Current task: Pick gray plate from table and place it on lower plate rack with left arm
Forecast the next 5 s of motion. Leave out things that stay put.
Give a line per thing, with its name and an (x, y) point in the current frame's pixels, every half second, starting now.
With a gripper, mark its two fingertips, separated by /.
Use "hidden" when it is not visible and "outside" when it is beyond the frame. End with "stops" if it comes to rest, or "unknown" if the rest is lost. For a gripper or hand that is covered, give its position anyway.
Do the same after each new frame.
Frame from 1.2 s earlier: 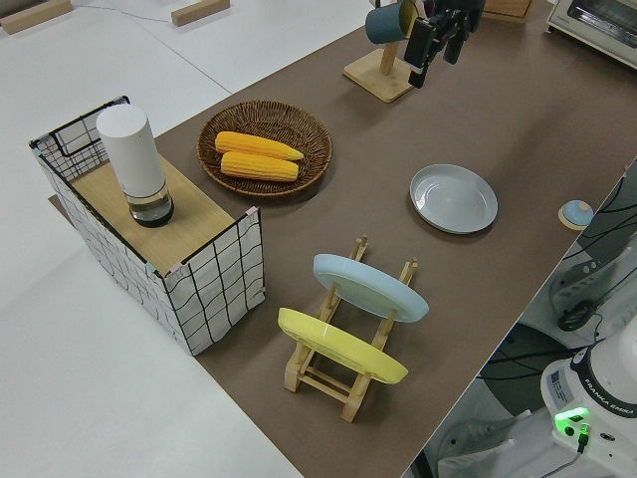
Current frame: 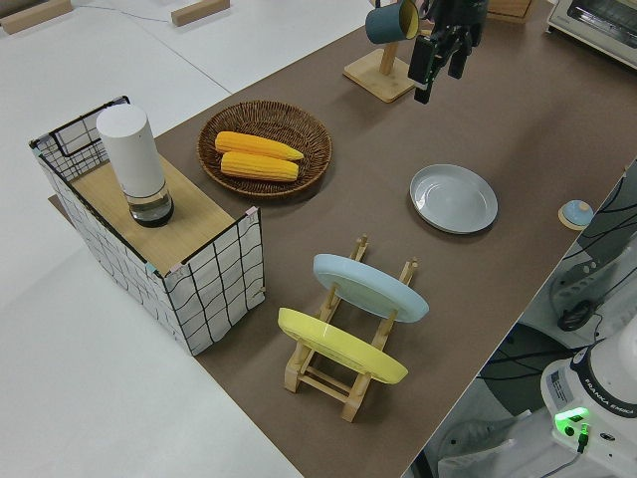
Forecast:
gray plate: (454, 198) (454, 198) (454, 198) (454, 198) (454, 198) (454, 198) (454, 198) (453, 197) (452, 184) (455, 159) (465, 127)
black robot gripper: (421, 101)/(455, 77) (433, 134)/(465, 108) (429, 174)/(459, 148) (426, 204)/(453, 179) (430, 216)/(449, 195) (433, 228)/(446, 210) (435, 231)/(443, 218) (436, 227)/(441, 219) (433, 206)/(437, 200) (432, 173)/(436, 167) (440, 141)/(444, 135)

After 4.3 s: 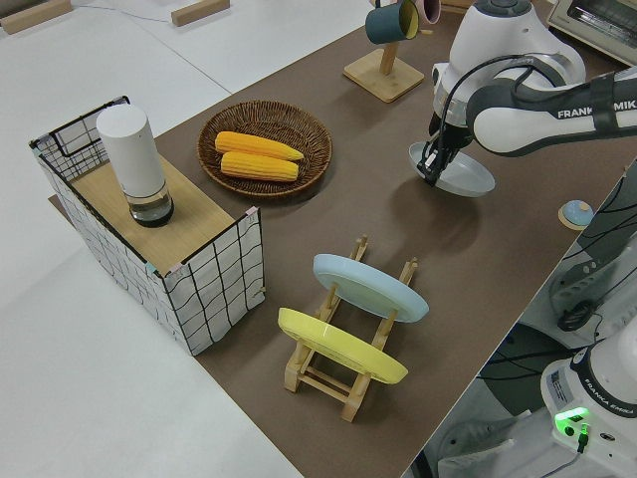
gray plate: (452, 169) (461, 138) (468, 114) (452, 140) (436, 165) (426, 188) (419, 209) (412, 231) (400, 239) (392, 244) (392, 244)
black robot gripper: (430, 183)/(434, 177) (437, 152)/(441, 146) (442, 126)/(446, 120) (429, 140)/(433, 134) (416, 154)/(420, 148) (408, 170)/(412, 164) (402, 188)/(406, 182) (396, 205)/(400, 199) (384, 215)/(389, 209) (378, 210)/(386, 202) (384, 178)/(399, 163)

